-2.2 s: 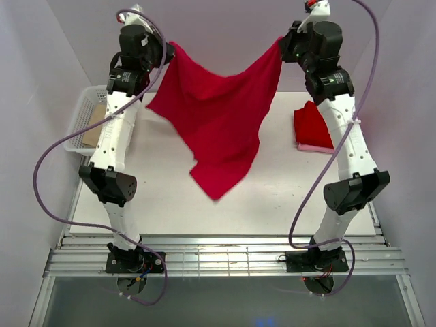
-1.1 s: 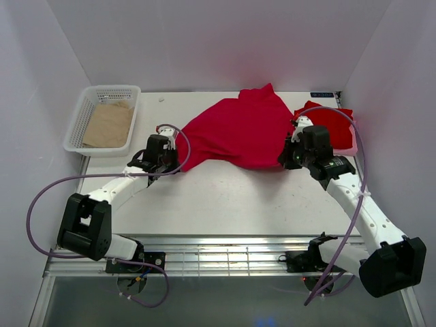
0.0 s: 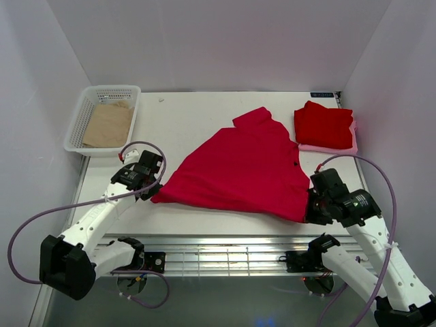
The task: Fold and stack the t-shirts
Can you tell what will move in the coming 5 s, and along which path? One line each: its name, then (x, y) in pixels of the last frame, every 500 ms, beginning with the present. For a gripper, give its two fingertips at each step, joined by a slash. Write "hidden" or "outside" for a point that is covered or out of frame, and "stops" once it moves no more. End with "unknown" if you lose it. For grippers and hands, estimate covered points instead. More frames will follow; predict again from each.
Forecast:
crimson t-shirt: (242, 170) (242, 153) (233, 76) (250, 86) (261, 96) (272, 119) (259, 132) (236, 57) (232, 98) (225, 147) (224, 166)
robot's left gripper: (152, 191)/(152, 191) (199, 121)/(199, 121) (162, 11)/(162, 11) (169, 18)/(169, 18) (140, 43)/(140, 43) (136, 69)/(136, 69) (171, 71)/(171, 71) (133, 20)/(133, 20) (153, 104)/(153, 104) (153, 148)/(153, 148) (148, 176)/(163, 171)
robot's right gripper: (305, 219)/(305, 219) (269, 120)/(269, 120) (306, 43)/(306, 43) (325, 20)/(325, 20) (386, 16)/(388, 16) (422, 8)/(422, 8) (333, 19)/(333, 19) outside (306, 81)/(306, 81) (287, 147)/(287, 147) (278, 207)/(284, 207)

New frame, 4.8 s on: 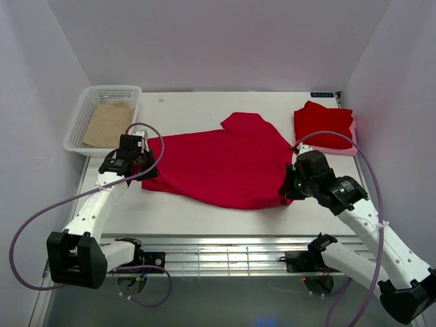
crimson t-shirt: (223, 165) (225, 169) (226, 170) (226, 169) (230, 159) (232, 153) (233, 148) stops
robot's left gripper: (152, 174)/(158, 173) (151, 166)/(151, 166) (157, 144)/(157, 144) (161, 154)/(161, 154) (165, 139)/(165, 139) (170, 127)/(170, 127) (155, 123)/(172, 117) (157, 148)/(172, 143) (158, 148)/(173, 143) (167, 144)/(167, 144) (160, 153)/(160, 153)
robot's right gripper: (280, 191)/(280, 191) (277, 203)/(284, 203) (264, 170)/(264, 170) (258, 151)/(258, 151) (261, 142)/(261, 142) (276, 125)/(278, 125) (256, 120)/(260, 120) (251, 171)/(255, 171) (255, 179)/(260, 179) (259, 187)/(262, 187) (257, 185)/(257, 185)

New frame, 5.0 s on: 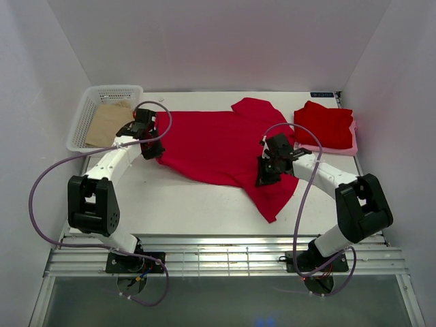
crimson t-shirt: (233, 149) (229, 157) (226, 165) (225, 166) (225, 166) (227, 162) (229, 146) stops
robot's left gripper: (160, 156)/(160, 156) (154, 187)/(157, 186) (144, 185)/(156, 181) (158, 170)/(158, 170) (159, 173)/(159, 173) (158, 168)/(158, 168) (163, 148)/(163, 148) (161, 143)/(161, 143) (156, 154)/(167, 151) (155, 163)/(164, 160) (158, 165)/(158, 165)
robot's right gripper: (256, 185)/(256, 185) (249, 208)/(249, 208) (253, 220)/(253, 220) (257, 198)/(258, 198) (271, 185)/(271, 185) (277, 173)/(277, 173) (277, 154)/(277, 154) (280, 151)/(280, 151) (269, 165)/(269, 165) (271, 173)/(271, 173) (272, 178)/(272, 178)

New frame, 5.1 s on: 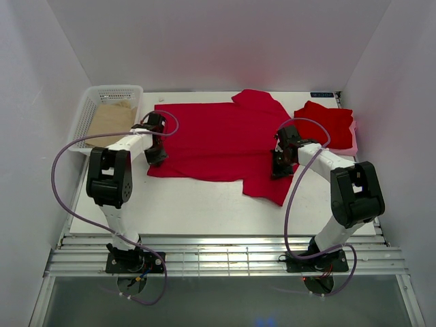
crimson t-shirt: (228, 143) (226, 146) (223, 149) (223, 151) (223, 151) (223, 151) (223, 151) (223, 151) (219, 158) (219, 158) (220, 154)
robot's left gripper: (158, 165)/(158, 165) (153, 166)/(153, 166) (154, 178)/(154, 178) (153, 182)/(155, 181) (152, 188)/(156, 187) (152, 187)/(157, 186) (154, 185)/(154, 185) (162, 194)/(162, 194) (158, 217)/(164, 214) (166, 186)/(166, 186) (167, 173)/(167, 173)
robot's right gripper: (272, 178)/(272, 178) (271, 178)/(271, 178) (270, 178)/(270, 178) (270, 180)/(270, 180) (269, 180)/(269, 180) (269, 184)/(269, 184) (269, 185)/(269, 185) (268, 185)/(268, 185) (266, 184)/(266, 184) (261, 166)/(261, 166) (255, 148)/(255, 148)

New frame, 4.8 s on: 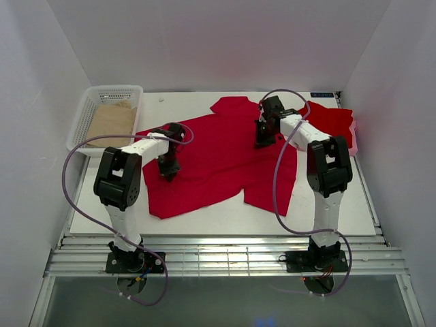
crimson t-shirt: (219, 157) (224, 148) (229, 140) stops
robot's left gripper: (169, 180)/(169, 180) (165, 159)/(165, 159) (170, 140)/(170, 140) (171, 149)/(171, 149) (149, 168)/(164, 166) (141, 165)/(155, 162) (142, 174)/(152, 171) (143, 177)/(151, 175) (145, 177)/(149, 176) stops
robot's right gripper: (255, 148)/(255, 148) (257, 145)/(257, 145) (267, 130)/(267, 130) (275, 132)/(277, 132) (274, 179)/(282, 179) (274, 191)/(283, 191) (274, 191)/(283, 191) (277, 198)/(287, 199) (272, 195)/(282, 196) (267, 192)/(277, 193) (264, 193)/(274, 194)

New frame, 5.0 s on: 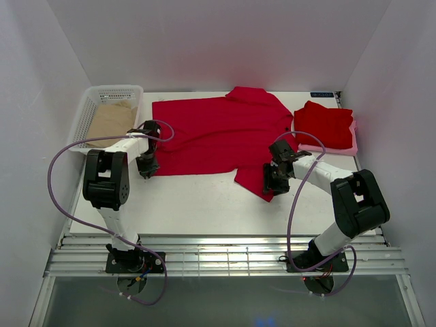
crimson t-shirt: (228, 138) (228, 138) (228, 138) (228, 139) (226, 143) (223, 149) (223, 150) (223, 143) (223, 139) stops
robot's left gripper: (145, 177)/(148, 177) (142, 171)/(149, 168) (145, 174)/(152, 172) (149, 173)/(149, 173) (148, 177)/(148, 177) (147, 189)/(147, 189) (152, 172)/(152, 172) (151, 157)/(151, 157) (150, 149)/(150, 149) (147, 146)/(147, 146) (148, 144)/(149, 144)
robot's right gripper: (264, 193)/(274, 194) (263, 193)/(273, 194) (263, 194)/(272, 194) (267, 195)/(267, 195) (271, 197)/(271, 197) (279, 207)/(279, 207) (273, 180)/(273, 180) (277, 154)/(277, 154) (281, 138)/(281, 138) (283, 138)/(283, 138) (280, 139)/(284, 139)

